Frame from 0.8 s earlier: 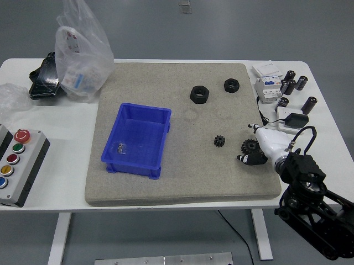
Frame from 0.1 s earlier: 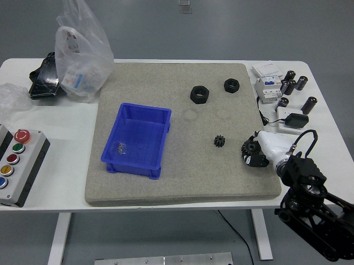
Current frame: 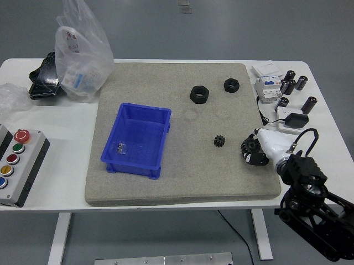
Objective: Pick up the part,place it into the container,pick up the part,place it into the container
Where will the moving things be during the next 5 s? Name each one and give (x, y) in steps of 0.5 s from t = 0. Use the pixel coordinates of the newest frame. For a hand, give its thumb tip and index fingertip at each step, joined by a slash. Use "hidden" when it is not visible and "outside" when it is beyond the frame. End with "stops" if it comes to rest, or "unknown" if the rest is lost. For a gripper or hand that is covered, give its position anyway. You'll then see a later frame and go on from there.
large black gear: (250, 146) (215, 116) (167, 125) (145, 140) (144, 145) stops
small black gear: (220, 141) (220, 141) (220, 141) hidden (220, 141) (220, 141) (219, 142) (200, 124) (170, 126) (142, 137) (136, 139)
white and black robot hand: (244, 155)/(250, 136) (210, 126)/(215, 105) (165, 136)/(167, 113) (155, 141)/(154, 110) (200, 123)/(198, 98) (215, 152)/(217, 126) (216, 150)/(218, 134) (197, 132)/(198, 116) (168, 134)/(167, 118) (157, 134)/(153, 111) (193, 109)/(195, 84)

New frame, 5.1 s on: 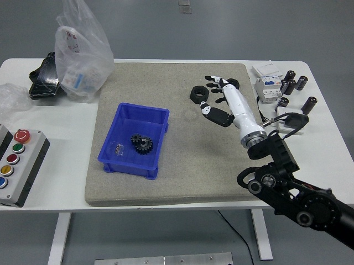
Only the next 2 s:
white and black robot hand: (202, 103)/(206, 78) (249, 102)/(253, 86) (278, 110)/(279, 82) (301, 107)/(300, 81) (310, 103)/(308, 76)

